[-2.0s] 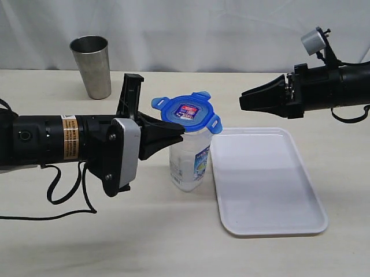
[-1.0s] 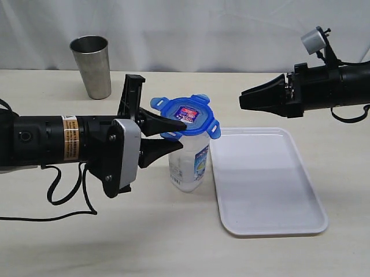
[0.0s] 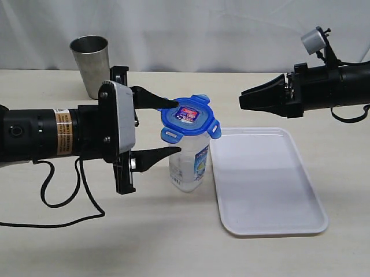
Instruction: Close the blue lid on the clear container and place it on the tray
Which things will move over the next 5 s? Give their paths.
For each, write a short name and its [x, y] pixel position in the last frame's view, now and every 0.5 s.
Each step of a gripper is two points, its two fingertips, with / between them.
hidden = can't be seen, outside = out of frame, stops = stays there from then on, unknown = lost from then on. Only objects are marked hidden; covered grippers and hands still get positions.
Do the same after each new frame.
robot's left gripper: [176, 104]/[179, 147] [135, 88]/[145, 132] [116, 55]/[116, 56] [145, 81]/[145, 81] [139, 97]/[139, 97] [138, 97]/[138, 97] [140, 95]/[140, 95] [144, 127]/[145, 128] [165, 130]/[184, 171] [187, 127]/[208, 163] [190, 136]/[207, 163]
robot's right gripper: [237, 103]/[239, 99] [239, 99]/[241, 95] [236, 76]/[237, 75] [233, 103]/[234, 101] [221, 83]/[222, 81] [178, 87]/[179, 86] [180, 107]/[181, 106] stops

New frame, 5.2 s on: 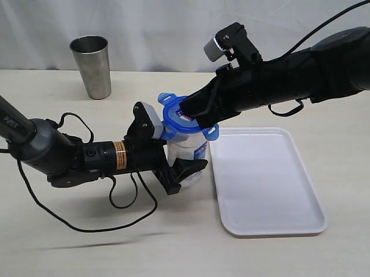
blue lid: [187, 114] [175, 120] [166, 124] [166, 124] [160, 124] [164, 124] [165, 124] [165, 122] [161, 117] [159, 114] [158, 113]
clear plastic container: [187, 149] [175, 152] [165, 154] [165, 154] [162, 154] [164, 154] [165, 154] [164, 153] [162, 149] [159, 145] [158, 144]
robot's left gripper: [190, 136]/[206, 164] [182, 138]/[190, 170] [179, 144]/[180, 177] [179, 144]/[180, 177] [177, 145]/[179, 177] [177, 145]/[178, 177] [178, 145]/[180, 178] [177, 143]/[180, 175] [174, 140]/[178, 170] [171, 136]/[177, 165] [171, 136]/[177, 164]
robot's right gripper: [179, 109]/[181, 106] [175, 71]/[193, 66] [183, 105]/[201, 104] [180, 121]/[193, 121] [169, 129]/[180, 131] [175, 126]/[192, 126] [172, 144]/[176, 117] [178, 156]/[174, 131] [172, 151]/[168, 132] [163, 149]/[161, 131] [162, 149]/[161, 131]

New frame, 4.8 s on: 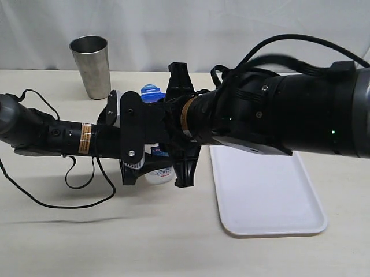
blue lid: [158, 113] [158, 113] [158, 130] [158, 144] [158, 146] [157, 147] [157, 147] [162, 148] [187, 131] [190, 122] [192, 121]
clear plastic container: [158, 144] [158, 144] [159, 154] [160, 162] [160, 162] [160, 163] [160, 163] [161, 162] [169, 150] [169, 143] [170, 143]
robot's left gripper: [171, 136]/[177, 165] [171, 135]/[176, 163] [174, 139]/[176, 170] [181, 152]/[175, 188] [181, 151]/[175, 188] [181, 152]/[174, 189] [180, 152]/[174, 188] [180, 154]/[174, 190] [177, 148]/[176, 181] [172, 139]/[177, 167] [171, 138]/[176, 166]
robot's right gripper: [163, 149]/[161, 131] [160, 148]/[159, 131] [151, 156]/[156, 130] [162, 99]/[172, 79] [153, 136]/[158, 117] [155, 145]/[160, 128] [153, 144]/[160, 135] [153, 144]/[163, 138] [201, 130]/[209, 121] [187, 68]/[203, 64] [169, 114]/[191, 104]

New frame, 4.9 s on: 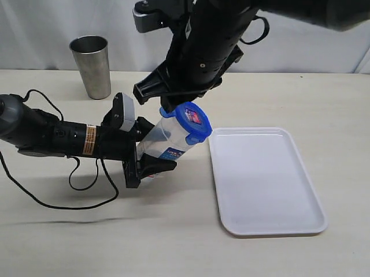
blue lid: [191, 121] [194, 122] [193, 121] [193, 121] [186, 118] [187, 90] [236, 125] [271, 145] [288, 140] [321, 87] [296, 106]
clear plastic container: [170, 143] [171, 143] [169, 141] [169, 141] [168, 140] [172, 113] [216, 113] [247, 114] [256, 117] [293, 107] [279, 135]
robot's left gripper: [171, 138]/[176, 166] [170, 138]/[176, 165] [170, 138]/[176, 165] [169, 137]/[176, 164] [172, 135]/[176, 164] [178, 103]/[184, 135] [224, 87]/[213, 119] [257, 99]/[228, 118] [268, 97]/[246, 126] [289, 102]/[303, 135] [280, 132]/[295, 159]
robot's right gripper: [165, 109]/[188, 99] [161, 113]/[183, 105] [160, 126]/[178, 117] [166, 131]/[179, 120] [146, 82]/[164, 64] [245, 20]/[248, 17] outside outside stops

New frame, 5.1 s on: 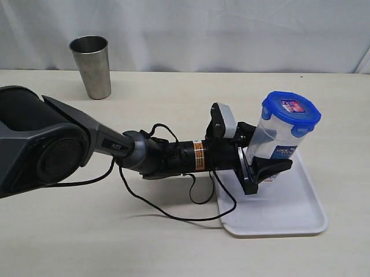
blue lid: [291, 110] [287, 118] [274, 122] stops
clear plastic container: [276, 141] [272, 148] [266, 152] [265, 156] stops
robot's left gripper: [280, 135]/[294, 162] [277, 141]/[291, 167] [268, 137]/[288, 176] [258, 145]/[267, 187] [240, 133]/[245, 173] [204, 98]/[213, 133] [186, 38]/[187, 38] outside outside outside outside

